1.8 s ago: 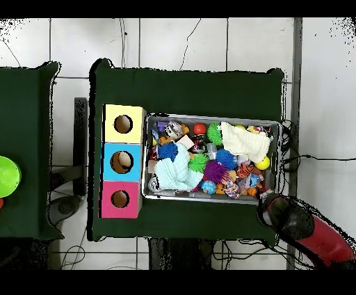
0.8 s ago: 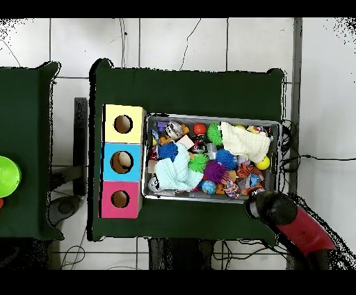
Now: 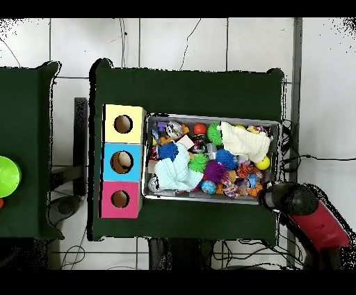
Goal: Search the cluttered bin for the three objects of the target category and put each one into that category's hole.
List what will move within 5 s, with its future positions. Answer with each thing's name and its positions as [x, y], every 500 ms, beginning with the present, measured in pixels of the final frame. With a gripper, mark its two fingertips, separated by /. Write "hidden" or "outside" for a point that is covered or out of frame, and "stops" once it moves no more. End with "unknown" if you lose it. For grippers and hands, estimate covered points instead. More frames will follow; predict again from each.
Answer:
blue toy in clear plastic bag: [250, 181] [250, 181] [250, 181] [250, 181] [250, 181] [250, 181] [250, 182] [249, 182] hidden [256, 180] [265, 183]
gripper: [269, 196]/[271, 207] [274, 201]/[277, 213] [287, 197]/[290, 209] [290, 188]/[294, 199] [276, 176]/[281, 187] [266, 174]/[270, 183] [257, 173]/[262, 183] [240, 174]/[246, 183] [231, 176]/[237, 184] [244, 181]/[250, 189] [267, 197]/[272, 206]

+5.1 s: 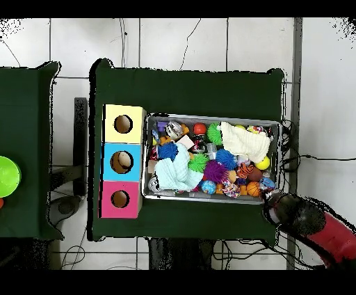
gripper: [266, 196]/[271, 205] [270, 199]/[276, 209] [267, 198]/[274, 208] [263, 191]/[271, 198] [257, 185]/[266, 190] [250, 180]/[259, 184] [242, 177]/[251, 181] [242, 171]/[251, 175] [241, 167]/[251, 170] [249, 168]/[260, 171] [270, 175]/[279, 180]

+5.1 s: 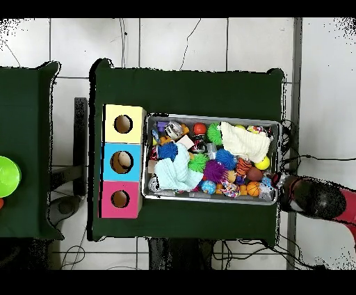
blue toy in clear plastic bag: [266, 187] [266, 187] [266, 187] [266, 186] [266, 185] [266, 185] [263, 183] [263, 184] [264, 183] [266, 180] [265, 178]
gripper: [272, 177]/[282, 181] [272, 177]/[281, 181] [262, 176]/[272, 179] [266, 183]/[276, 186] [271, 187]/[280, 190] [269, 188]/[279, 191] [264, 187]/[274, 189] [265, 192]/[275, 195] [264, 188]/[274, 191] [260, 182]/[269, 185] [258, 178]/[267, 180]

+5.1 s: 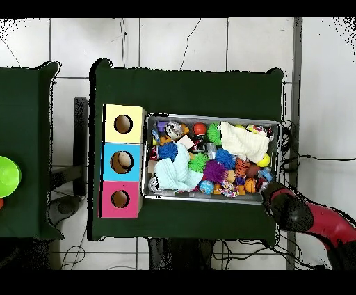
blue toy in clear plastic bag: [265, 177] [265, 176] [265, 176] [267, 177] [266, 179] [268, 180] [273, 180] [277, 179] [271, 175] [265, 176] [261, 174]
gripper: [259, 177]/[267, 180] [260, 176]/[267, 179] [261, 176]/[268, 179] [263, 178]/[270, 181] [261, 181]/[268, 184] [264, 182]/[270, 185] [270, 182]/[276, 186] [273, 179]/[279, 183] [266, 177]/[273, 180] [260, 176]/[268, 180] [255, 175]/[263, 179]

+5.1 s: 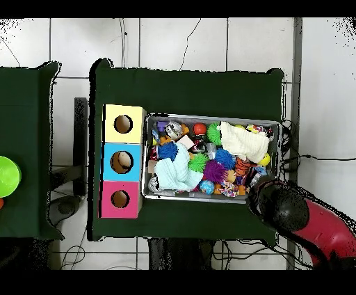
blue toy in clear plastic bag: [260, 174] [253, 170] [234, 167] [218, 167] [215, 168] [210, 167] [209, 166] [209, 166] [207, 162] [198, 155] [183, 150]
gripper: [255, 174]/[262, 178] [252, 172]/[259, 177] [227, 170]/[235, 174] [216, 169]/[223, 173] [216, 172]/[223, 177] [208, 169]/[215, 174] [206, 168]/[213, 173] [208, 168]/[215, 174] [205, 163]/[212, 168] [195, 158]/[201, 164] [179, 152]/[184, 159]

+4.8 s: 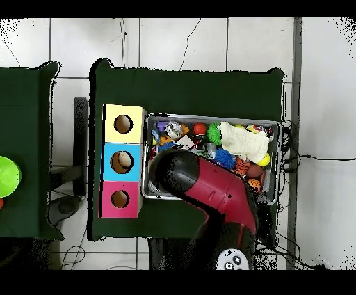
gripper: [187, 156]/[193, 163] [173, 147]/[178, 154] [169, 142]/[174, 149] [168, 139]/[173, 146] [161, 134]/[166, 141] [143, 129]/[148, 137] [120, 118]/[124, 127] [107, 113]/[111, 122] [118, 116]/[120, 126] [131, 129]/[130, 139] [119, 133]/[118, 143]

